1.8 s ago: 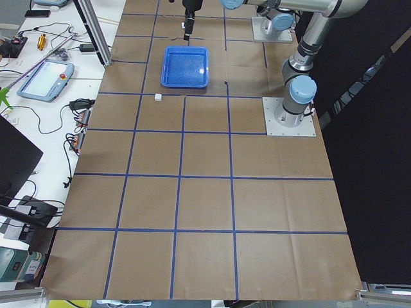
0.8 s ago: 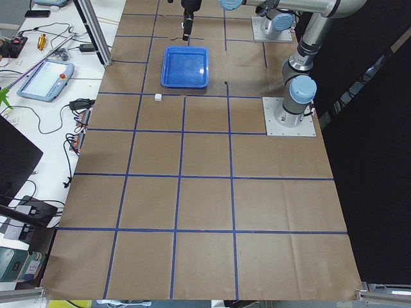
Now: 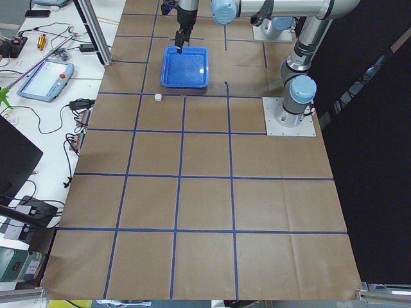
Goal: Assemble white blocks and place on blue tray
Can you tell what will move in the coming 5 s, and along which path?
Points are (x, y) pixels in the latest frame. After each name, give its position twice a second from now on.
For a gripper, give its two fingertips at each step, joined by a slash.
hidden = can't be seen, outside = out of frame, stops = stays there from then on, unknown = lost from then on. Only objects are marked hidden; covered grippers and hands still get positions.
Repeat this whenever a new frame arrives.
small white block: (158, 98) (158, 98) (158, 98) (158, 98) (158, 98) (158, 98) (157, 97) (156, 97) (164, 86) (172, 74) (179, 66)
robot's left gripper: (179, 53)/(186, 43) (164, 67)/(177, 59) (153, 79)/(169, 75) (149, 88)/(165, 87) (150, 92)/(165, 94) (149, 95)/(164, 97) (150, 97)/(164, 99) (154, 99)/(160, 99) (153, 89)/(160, 90) (164, 73)/(170, 73) (179, 68)/(185, 68)
robot's right gripper: outside outside outside outside outside (188, 9)/(175, 10) (188, 20)/(175, 20) (189, 22)/(177, 23) (193, 26)/(181, 27) stops

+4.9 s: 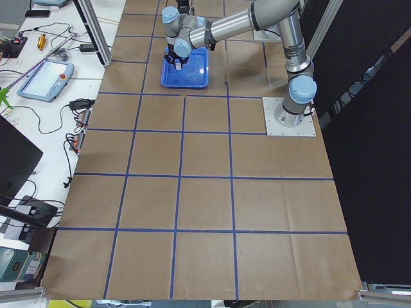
small white block: (178, 65) (182, 67) (186, 69) stops
small white block: hidden hidden hidden hidden hidden (182, 27) (184, 38) (186, 49) (187, 56) (188, 60) (188, 61)
robot's left gripper: (176, 69)/(182, 69) (185, 71)/(191, 70) (187, 73)/(193, 72) (182, 65)/(197, 64) (186, 52)/(203, 50) (186, 44)/(204, 41) (185, 45)/(202, 39) (184, 44)/(194, 34) (186, 43)/(188, 31) stops
robot's right gripper: (192, 26)/(182, 26) (189, 26)/(184, 27) (186, 21)/(181, 21) (182, 11)/(177, 10) (185, 13)/(180, 13) (186, 26)/(181, 25) (187, 40)/(181, 39) (189, 51)/(183, 50) (192, 58)/(186, 57) (192, 62)/(186, 61) (193, 64)/(188, 63)

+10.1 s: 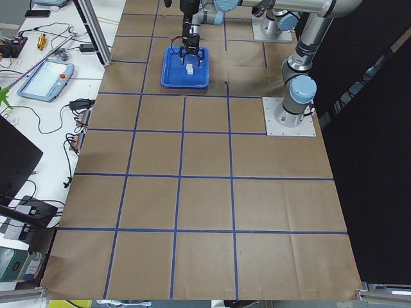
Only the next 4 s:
robot's right gripper: (199, 67)/(185, 66) (199, 66)/(185, 65) (198, 62)/(184, 60) (198, 50)/(184, 48) (197, 28)/(184, 25) (194, 3)/outside outside outside outside

